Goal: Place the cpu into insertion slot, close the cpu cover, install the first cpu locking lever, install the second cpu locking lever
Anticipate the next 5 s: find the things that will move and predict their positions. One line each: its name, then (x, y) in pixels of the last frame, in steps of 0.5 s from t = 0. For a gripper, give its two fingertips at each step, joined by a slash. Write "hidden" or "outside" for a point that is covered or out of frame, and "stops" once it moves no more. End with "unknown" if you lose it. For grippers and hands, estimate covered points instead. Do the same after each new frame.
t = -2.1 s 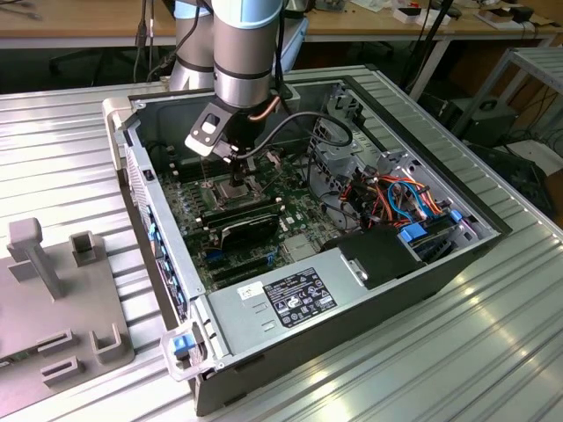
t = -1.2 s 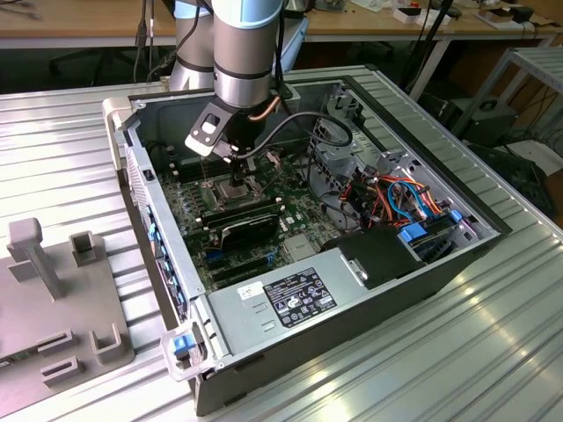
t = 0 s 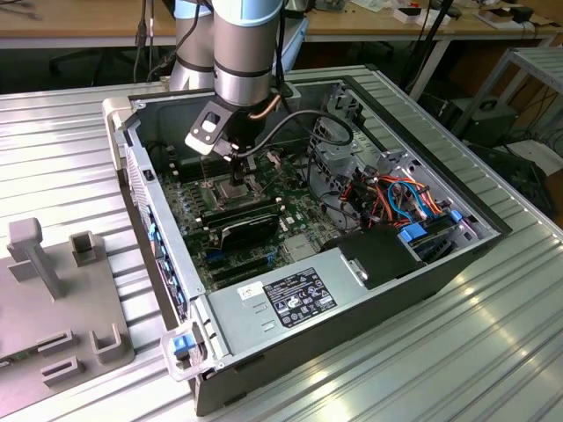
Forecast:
gripper: (238, 182)/(238, 182) (238, 181)/(238, 181) (239, 179)/(238, 179) (239, 177)/(239, 177) (239, 175)/(239, 175) (239, 174)/(239, 174) (239, 173)/(239, 173) stops

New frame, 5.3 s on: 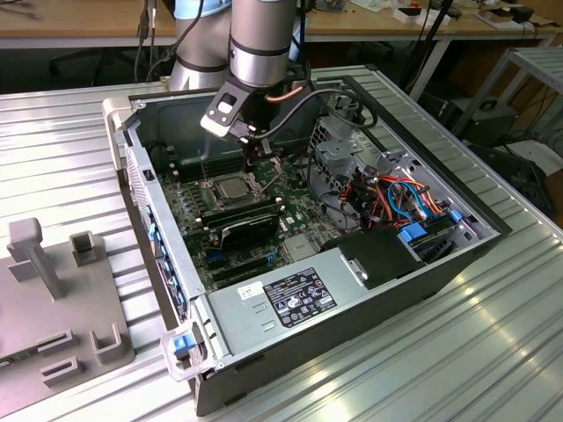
gripper: (251, 170)/(250, 169) (252, 169)/(252, 169) (253, 169)/(252, 169) (253, 169)/(253, 169) (254, 167)/(254, 167) (256, 166)/(256, 166) (265, 164)/(264, 164) (266, 160)/(266, 160) (272, 158)/(271, 158) (278, 156)/(278, 156) (286, 155)/(286, 154)

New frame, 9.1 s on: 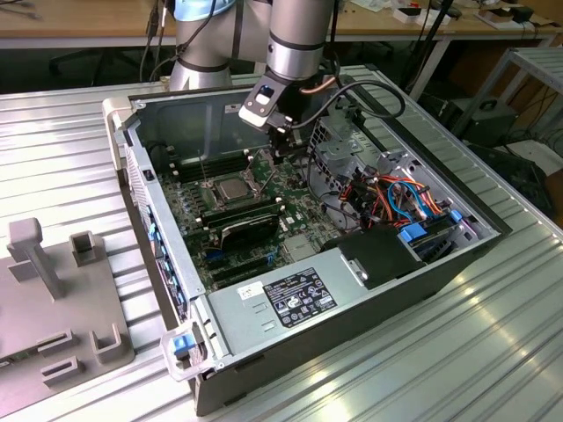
gripper: (277, 161)/(276, 161) (276, 161)/(276, 161) (276, 161)/(276, 161) (275, 161)/(275, 161) (274, 161)/(274, 161) (274, 161)/(274, 161) (273, 162)/(273, 161) (271, 162)/(271, 162) (269, 163)/(269, 162) stops

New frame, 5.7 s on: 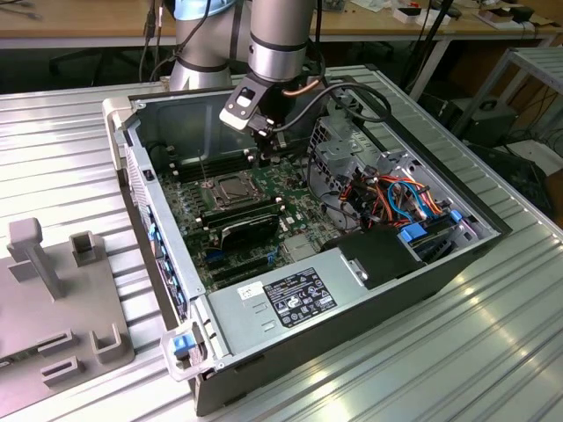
gripper: (263, 164)/(263, 164) (262, 164)/(262, 164) (262, 164)/(262, 164) (261, 164)/(261, 164) (260, 165)/(260, 164) (258, 165)/(258, 165) (255, 166)/(255, 166) (249, 168)/(249, 167) (248, 168)/(248, 168) stops

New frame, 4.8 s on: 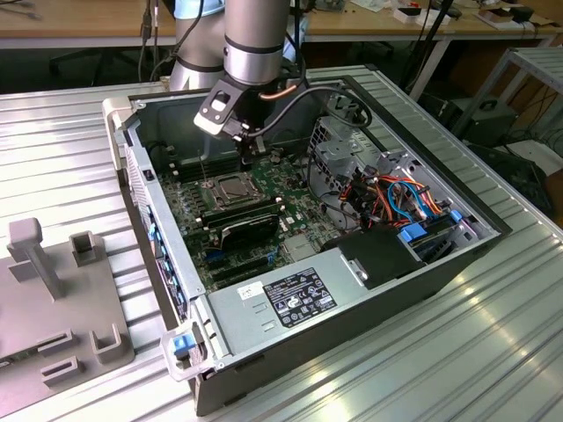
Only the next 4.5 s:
gripper: (245, 169)/(245, 168) (243, 169)/(243, 169) (238, 170)/(238, 170) (235, 171)/(235, 171) (234, 172)/(234, 171) (234, 172)/(234, 171) (234, 170)/(234, 169) (235, 163)/(234, 163) stops

